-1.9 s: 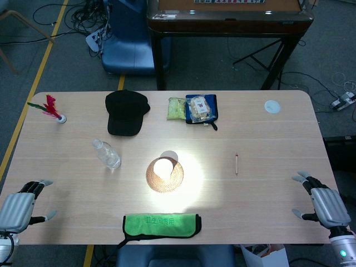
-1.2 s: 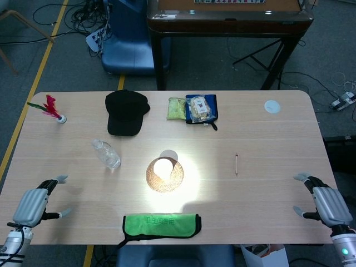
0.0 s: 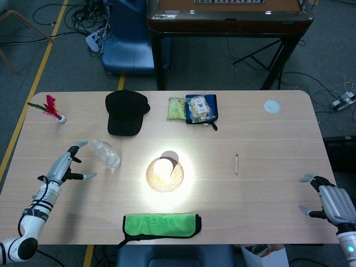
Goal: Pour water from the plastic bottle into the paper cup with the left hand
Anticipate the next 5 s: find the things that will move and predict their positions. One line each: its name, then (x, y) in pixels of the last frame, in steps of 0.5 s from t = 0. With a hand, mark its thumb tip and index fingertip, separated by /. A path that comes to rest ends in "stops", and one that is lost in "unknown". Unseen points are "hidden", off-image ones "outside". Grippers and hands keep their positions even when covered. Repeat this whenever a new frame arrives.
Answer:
clear plastic bottle: (108, 155) (108, 155) (108, 155) (110, 155) (111, 154) (111, 154) (113, 156) (117, 157) (119, 158) (120, 161) (123, 163)
left robot hand: (96, 174)/(87, 141) (106, 168)/(97, 136) (114, 167)/(103, 136) (117, 165)/(106, 136) (118, 161)/(105, 133) (121, 160)/(106, 133) (122, 161)/(111, 145) (126, 163)/(115, 145) (130, 167)/(122, 148) (128, 171)/(128, 153) (127, 173)/(134, 157)

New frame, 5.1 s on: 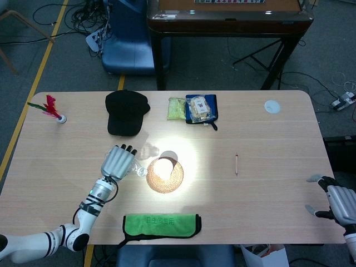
clear plastic bottle: (124, 163) (116, 159) (114, 158) (118, 159) (120, 160) (122, 160) (122, 160) (123, 159) (127, 160) (135, 164) (141, 162)
left robot hand: (127, 174)/(135, 157) (119, 170)/(128, 153) (118, 169)/(128, 152) (123, 170)/(133, 153) (127, 170)/(134, 153) (130, 170)/(137, 154) (130, 170)/(137, 153) (132, 169)/(138, 153) (135, 170)/(142, 153) (142, 172)/(149, 155) (146, 170)/(148, 151)

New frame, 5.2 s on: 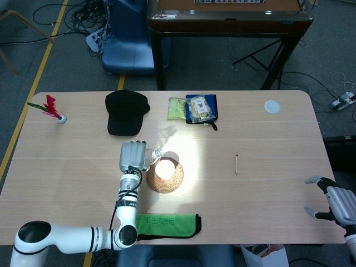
clear plastic bottle: (142, 159) (126, 151) (104, 151) (102, 157) (103, 162) stops
left robot hand: (148, 168)/(146, 148) (137, 156)/(124, 138) (116, 151)/(99, 138) (113, 159)/(98, 144) (113, 164)/(101, 148) (113, 167)/(102, 149) (112, 169)/(98, 144) (110, 169)/(94, 139) (107, 169)/(91, 138) (99, 170)/(81, 140) (91, 179)/(78, 147)

